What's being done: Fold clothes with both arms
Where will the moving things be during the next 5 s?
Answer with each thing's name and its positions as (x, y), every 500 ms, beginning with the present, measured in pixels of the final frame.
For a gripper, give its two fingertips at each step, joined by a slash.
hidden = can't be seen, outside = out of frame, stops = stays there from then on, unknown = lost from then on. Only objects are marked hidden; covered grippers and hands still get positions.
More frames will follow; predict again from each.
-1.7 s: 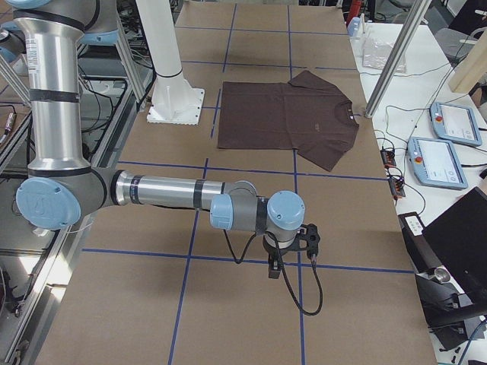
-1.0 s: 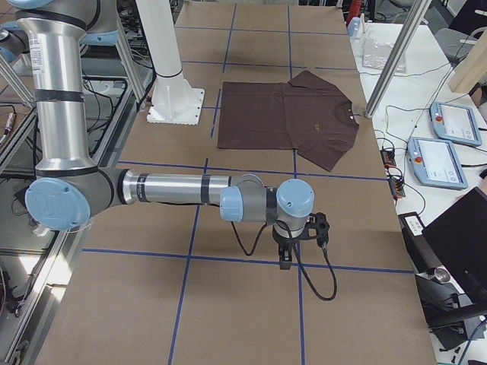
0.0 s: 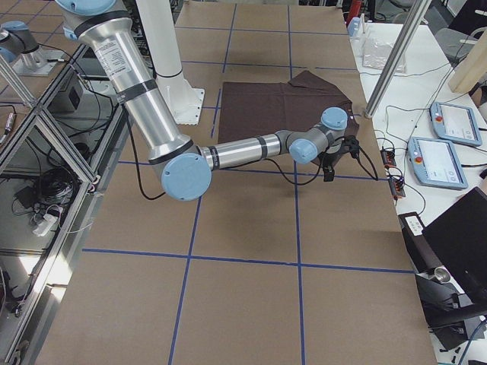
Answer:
robot's right gripper: (322, 162)/(326, 181) (330, 153)/(335, 169) (328, 157)/(333, 172) (327, 160)/(331, 173) (327, 163)/(330, 173) (327, 166)/(329, 173) (330, 164)/(330, 165) (335, 141)/(336, 141) (329, 123)/(329, 123) (321, 122)/(321, 122) (319, 119)/(322, 124)

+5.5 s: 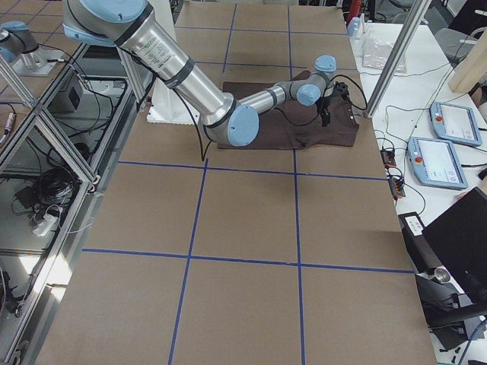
robot's left gripper: outside/(303, 6) (310, 39)/(311, 46) (310, 61)/(311, 68) (308, 66)/(308, 74) (307, 66)/(307, 74) (307, 67)/(307, 74) (306, 67)/(307, 74) (306, 68)/(306, 75) (306, 70)/(306, 74) (306, 71)/(306, 72) (309, 74)/(309, 75)
robot's right gripper: (318, 115)/(322, 128) (311, 120)/(311, 136) (305, 121)/(306, 137) stops

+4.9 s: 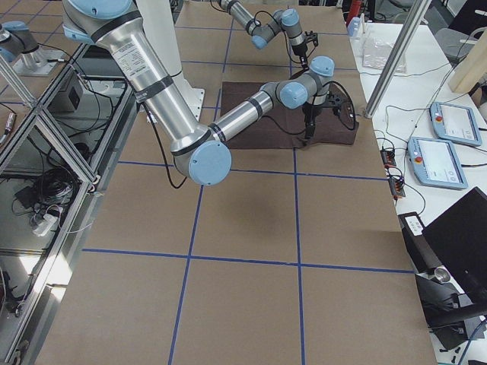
robot's left gripper: (307, 72)/(307, 72) (312, 90)/(312, 90) (311, 97)/(311, 97) (302, 88)/(304, 94) (281, 66)/(281, 73) (275, 59)/(274, 65) stops
robot's right gripper: (306, 123)/(307, 138) (307, 123)/(307, 138) (307, 123)/(308, 139) (303, 122)/(303, 138) (274, 133)/(272, 149) (237, 144)/(235, 160) (227, 142)/(224, 157) (226, 139)/(224, 153) (225, 136)/(223, 150) (224, 139)/(222, 152) (223, 144)/(222, 153)

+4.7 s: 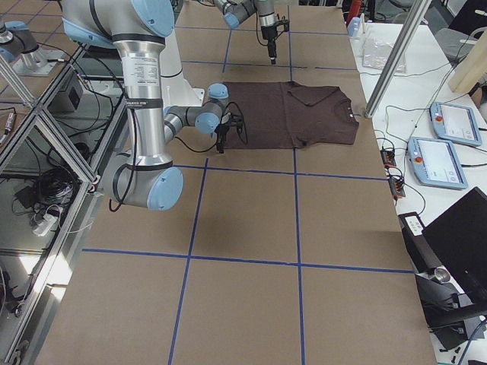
robot's left gripper: (275, 59)/(273, 65) (274, 59)/(273, 65) (274, 60)/(273, 66) (254, 68)/(255, 74) (228, 77)/(232, 84) (222, 80)/(226, 88) (222, 81)/(226, 88) (222, 81)/(226, 88) (223, 84)/(225, 87) (224, 85)/(224, 86) (223, 79)/(223, 79)
robot's right gripper: (224, 141)/(221, 153) (223, 146)/(222, 150) (223, 145)/(223, 146) (225, 137)/(225, 137) (228, 132)/(228, 132) (230, 130)/(230, 130) (230, 129)/(230, 130) (230, 129)/(230, 130) (230, 129)/(230, 130) (230, 129)/(230, 130) (227, 126)/(227, 126)

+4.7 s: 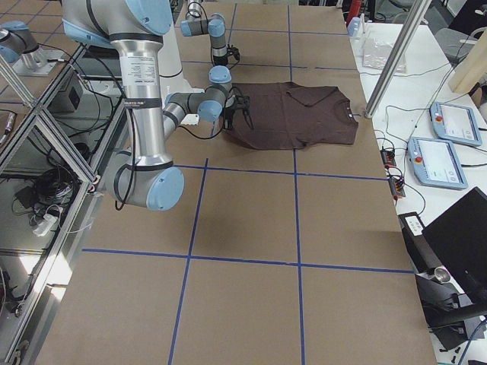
dark brown T-shirt: (287, 116) (283, 115) (278, 114) (276, 113) (282, 113) (288, 113) (294, 113) (296, 113) stops
robot's left gripper: (224, 84)/(224, 84) (221, 73)/(221, 73) (214, 62)/(214, 62) (224, 61)/(224, 61) (255, 60)/(255, 61) (280, 61)/(280, 61) (298, 67)/(298, 67) (304, 67)/(304, 67) (311, 69)/(311, 69) (315, 70)/(315, 70) (316, 71)/(316, 71)
robot's right gripper: (230, 128)/(230, 129) (221, 123)/(221, 124) (204, 117)/(204, 117) (227, 114)/(227, 114) (264, 115)/(264, 115) (291, 121)/(291, 121) (308, 128)/(308, 129) (320, 131)/(320, 132) (328, 128)/(327, 129) stops

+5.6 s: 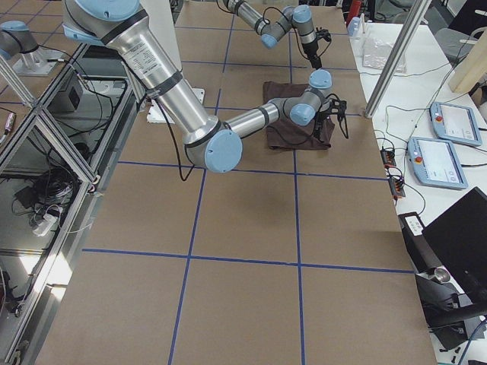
dark brown T-shirt: (298, 116) (298, 116) (298, 116) (297, 117) (286, 120) (274, 124) (257, 129) (238, 133) stops
robot's left gripper: (314, 68)/(318, 74) (314, 66)/(320, 73) (313, 66)/(319, 73) (313, 66)/(319, 73) (313, 66)/(319, 73) (313, 66)/(319, 73) (307, 68)/(313, 74) (282, 76)/(288, 81) (238, 92)/(245, 98) (236, 96)/(242, 102) (241, 94)/(247, 100)
robot's right gripper: (320, 124)/(317, 137) (289, 130)/(285, 146) (274, 136)/(271, 150) (275, 143)/(273, 151) (272, 144)/(272, 144) (233, 143)/(233, 143) (181, 139)/(181, 140) (190, 124)/(189, 136) (214, 110)/(212, 127) (218, 105)/(216, 122) (219, 105)/(217, 122)

